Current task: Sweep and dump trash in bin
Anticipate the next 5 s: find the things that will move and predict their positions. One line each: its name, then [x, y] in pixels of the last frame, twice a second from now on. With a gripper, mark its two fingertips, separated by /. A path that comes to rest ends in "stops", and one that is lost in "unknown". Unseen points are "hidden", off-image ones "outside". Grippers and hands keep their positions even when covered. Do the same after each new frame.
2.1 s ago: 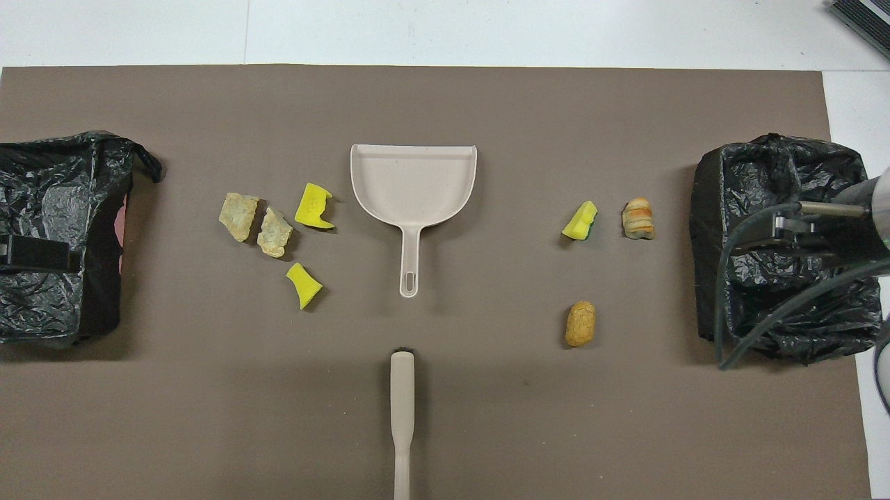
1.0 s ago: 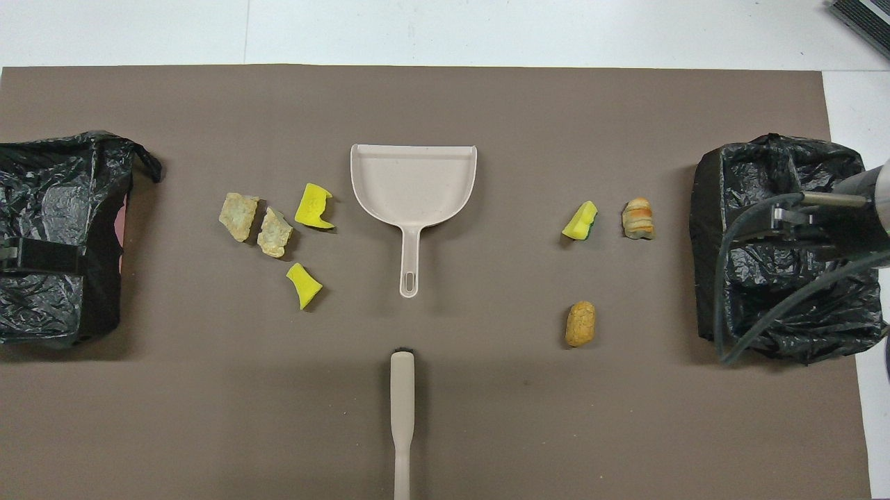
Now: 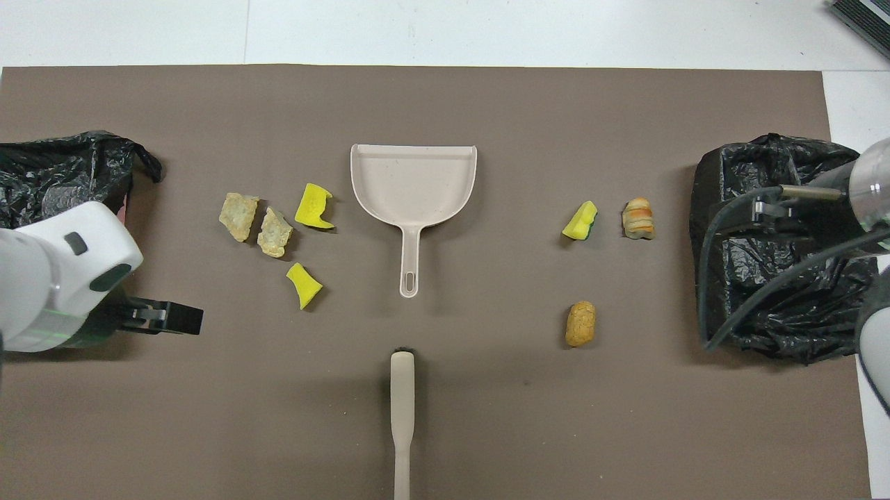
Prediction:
beige dustpan: [413, 208] [413, 208] [413, 208] [413, 208] [413, 208] [413, 208] [413, 207] [417, 193] [415, 178] [424, 185] [436, 197]
beige hand brush: [402, 428] [402, 428] [402, 428] [402, 428] [402, 428] [393, 429] [380, 430] [340, 417] [259, 359] [243, 324] [244, 295]
robot's left gripper: [192, 323]/[119, 318] [289, 363]/[223, 360] [342, 400]/[280, 396] [410, 431]/[354, 428] [431, 468]/[378, 464] [412, 469]/[396, 469] [393, 471]/[378, 472] [356, 452]/[341, 455] [286, 390]/[271, 395] [192, 319]/[176, 324] [208, 294]/[193, 300]
robot's right gripper: [796, 243]/[714, 232] [714, 215]/[640, 209] [605, 183]/[543, 177] [515, 196]/[457, 191] [447, 232]/[393, 229] [428, 244]/[377, 243] [421, 247]/[402, 246] [427, 235]/[410, 235] [446, 217]/[431, 225] [489, 194]/[479, 208] [503, 197]/[497, 213]

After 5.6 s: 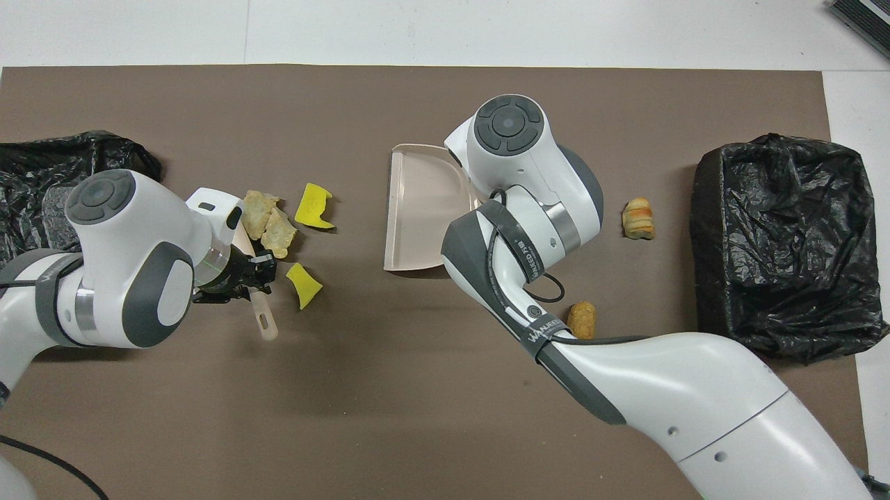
beige dustpan: [451, 211] [449, 220] [450, 223] [449, 225] [450, 228] [451, 231] [454, 228] [460, 222] [462, 223] [465, 226] [467, 229]
beige hand brush: [245, 261] [314, 262] [350, 260] [304, 296] [267, 339] [326, 303] [373, 270] [356, 262] [327, 251] [346, 254] [385, 263]
pale bread chunk: [257, 212] [331, 208] [370, 205] [360, 206] [359, 206] [364, 201] [376, 194] [384, 193] [386, 194] [389, 195] [398, 196]
bread chunk with striped crust: [278, 232] [347, 238] [376, 239] [368, 237] [369, 237] [378, 231] [400, 217] [413, 209] [415, 210] [418, 216] [426, 221]
larger yellow sponge piece: [314, 207] [371, 201] [418, 197] [420, 198] [420, 202] [422, 206] [429, 201] [443, 191] [444, 190] [445, 194] [448, 200]
smaller yellow sponge piece: [303, 285] [309, 289] hidden hidden [316, 286] [348, 275] [391, 259] [389, 253] [381, 252] [389, 253] [416, 247]
robot's left gripper: [266, 287]/[252, 293] [331, 286]/[317, 291] [378, 286]/[364, 289] [293, 316]/[278, 323] [289, 364]/[276, 372] [349, 316]/[336, 321] [401, 290]/[388, 295] [374, 295]/[359, 297] [333, 272]/[319, 275] [367, 284]/[354, 287] [397, 290]/[384, 291]
robot's right gripper: [501, 200]/[500, 217] [500, 206]/[500, 222] [500, 208]/[501, 224] [500, 210]/[501, 226] [500, 215]/[501, 231] [502, 218]/[503, 234] [508, 216]/[508, 233] [516, 213]/[516, 229] stops

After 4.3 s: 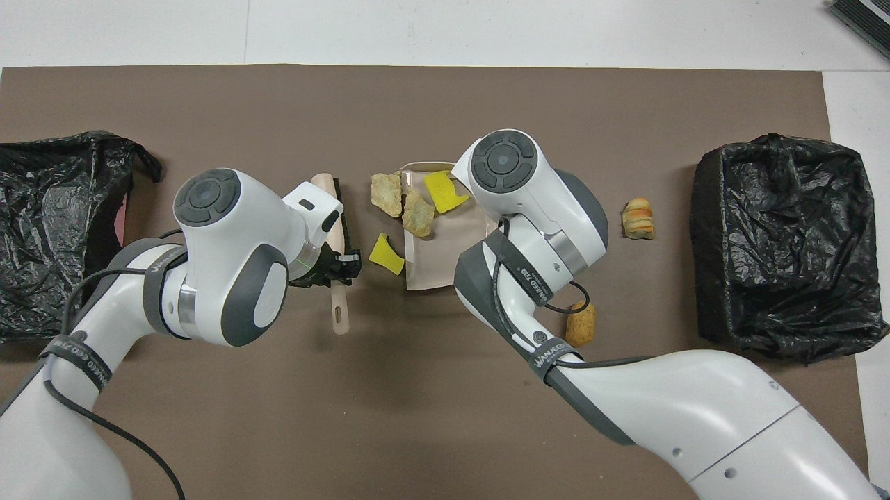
beige dustpan: [464, 225] [467, 228] [466, 229] [463, 232] [463, 231] [464, 223] [532, 194] [666, 196] [798, 218] [829, 228] [831, 222]
beige hand brush: [332, 251] [371, 260] [408, 270] [413, 295] [359, 310] [361, 379] [389, 396] stops
pale bread chunk: [387, 194] [392, 196] [415, 196] [417, 200] [418, 198] [422, 183] [490, 150] [623, 150] [755, 174] [791, 186] [796, 179]
bread chunk with striped crust: [417, 214] [421, 219] [442, 226] [442, 239] [441, 237] [440, 224] [508, 197] [642, 201] [776, 225] [817, 237] [818, 226]
larger yellow sponge piece: [445, 192] [445, 197] [456, 205] [455, 212] [455, 211] [460, 201] [534, 174] [666, 176] [799, 199] [841, 208] [845, 199]
smaller yellow sponge piece: [385, 254] [397, 252] [474, 234] [471, 242] [472, 241] [473, 232] [543, 210] [677, 215] [810, 239] [856, 245] [862, 236]
robot's left gripper: [348, 278]/[335, 281] [389, 285]/[376, 287] [423, 298]/[409, 299] [422, 326]/[408, 325] [359, 338]/[343, 340] [371, 410]/[355, 412] [404, 424]/[390, 426] [411, 416]/[393, 419] [408, 374]/[354, 389] [314, 305]/[258, 319] [206, 282]/[150, 291]
robot's right gripper: [519, 209]/[521, 225] [520, 212]/[522, 228] [520, 213]/[522, 229] [517, 215]/[519, 231] [518, 215]/[519, 231] [520, 214]/[519, 230] [598, 191]/[596, 208] [736, 195]/[736, 214] [884, 221]/[884, 240] outside outside

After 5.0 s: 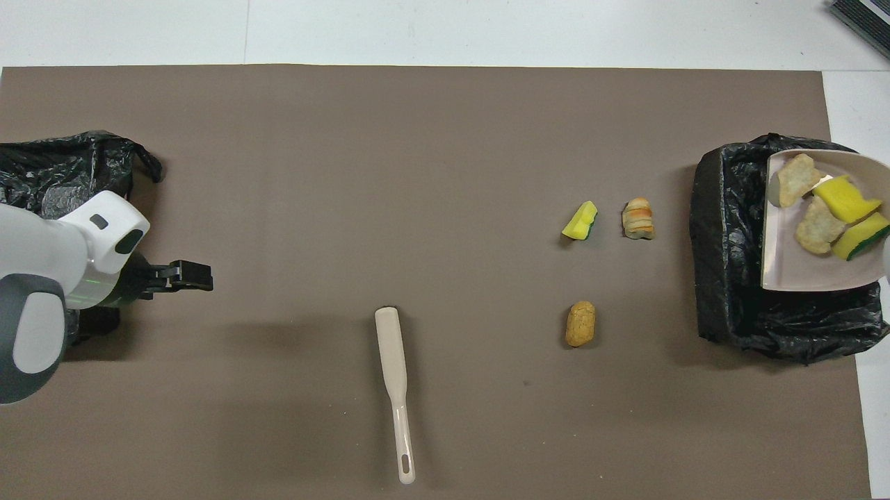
beige dustpan: [832, 222] [821, 225] [831, 236] [836, 233] hidden hidden [837, 215] [816, 197] [725, 171] [622, 134] [540, 123]
pale bread chunk: [797, 179] [754, 182] [753, 187] [757, 188] [753, 191] [749, 194] [752, 192] [758, 192] hidden hidden [758, 192]
bread chunk with striped crust: [819, 226] [779, 230] [743, 237] [743, 237] [743, 237] [743, 237] [743, 237] [743, 237] hidden hidden [743, 237]
larger yellow sponge piece: [845, 199] [815, 204] [801, 224] [788, 225] [784, 228] [792, 232] hidden hidden hidden hidden [798, 236]
smaller yellow sponge piece: [862, 236] [838, 235] hidden hidden [798, 226] hidden [755, 271] [755, 271] hidden hidden [755, 271]
robot's left gripper: [207, 282]/[151, 291] [143, 266]/[80, 275] [98, 259]/[26, 268] stops
robot's right gripper: outside outside outside outside outside outside outside outside [819, 178]/[810, 200] [688, 180]/[670, 197] [574, 188]/[554, 196]

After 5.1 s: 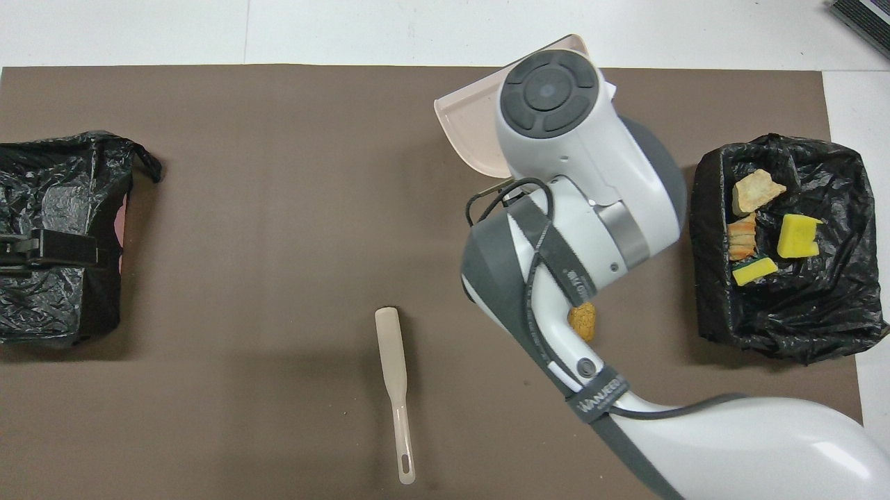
beige dustpan: [530, 122] [452, 170] [435, 183] [421, 194] [408, 205] stops
robot's left gripper: [98, 259]/[25, 268] [98, 259]/[25, 268] [98, 259]/[25, 268] [98, 259]/[25, 268] [98, 259]/[25, 268] [97, 256]/[24, 265] [92, 232]/[18, 242] [144, 196]/[73, 208] [251, 152]/[187, 167] [380, 197]/[322, 202] [435, 246]/[383, 244]
robot's right gripper: [559, 191]/[540, 198] [468, 225]/[450, 228] [443, 234]/[425, 235] [433, 239]/[416, 240] [420, 250]/[404, 251] [421, 246]/[404, 246] [430, 233]/[394, 234] [446, 246]/[395, 249] [460, 326]/[409, 332] [462, 391]/[413, 399] [427, 430]/[380, 441]

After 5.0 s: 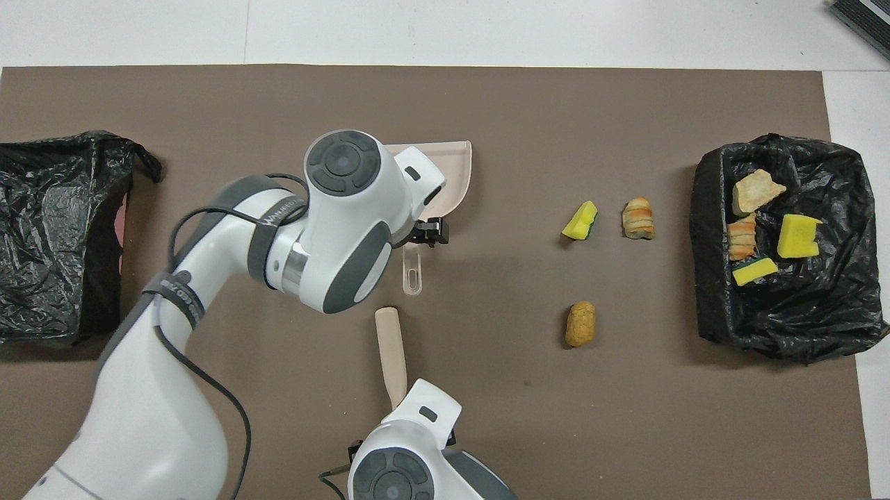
beige dustpan: [410, 206] [410, 206] [409, 205] [393, 191] [300, 181] [275, 218] [324, 273] [343, 285] stops
beige hand brush: [395, 393] [395, 393] [395, 393] [397, 392] [423, 372] [494, 350] [578, 359] [597, 375] [556, 355] [495, 315] [449, 315]
golden brown nugget: [580, 324] [580, 324] [580, 324] [580, 324] [580, 324] [580, 324] [580, 324] [578, 323] [548, 306] [487, 269] [438, 262]
robot's left gripper: [433, 244]/[382, 243] [439, 252]/[389, 252] [420, 253]/[391, 254] [382, 244]/[365, 241] [229, 232]/[216, 218] [198, 268]/[189, 252] [264, 314]/[257, 297] [278, 321]/[271, 305] [287, 327]/[279, 312] stops
robot's right gripper: [428, 429]/[381, 441] [424, 436]/[386, 446] [422, 440]/[396, 446] [415, 440]/[401, 443] [429, 427]/[414, 428] [495, 407]/[479, 404] [578, 411]/[563, 405] [593, 436]/[578, 429] [551, 409]/[537, 403] [490, 364]/[476, 360] [425, 376]/[411, 374]

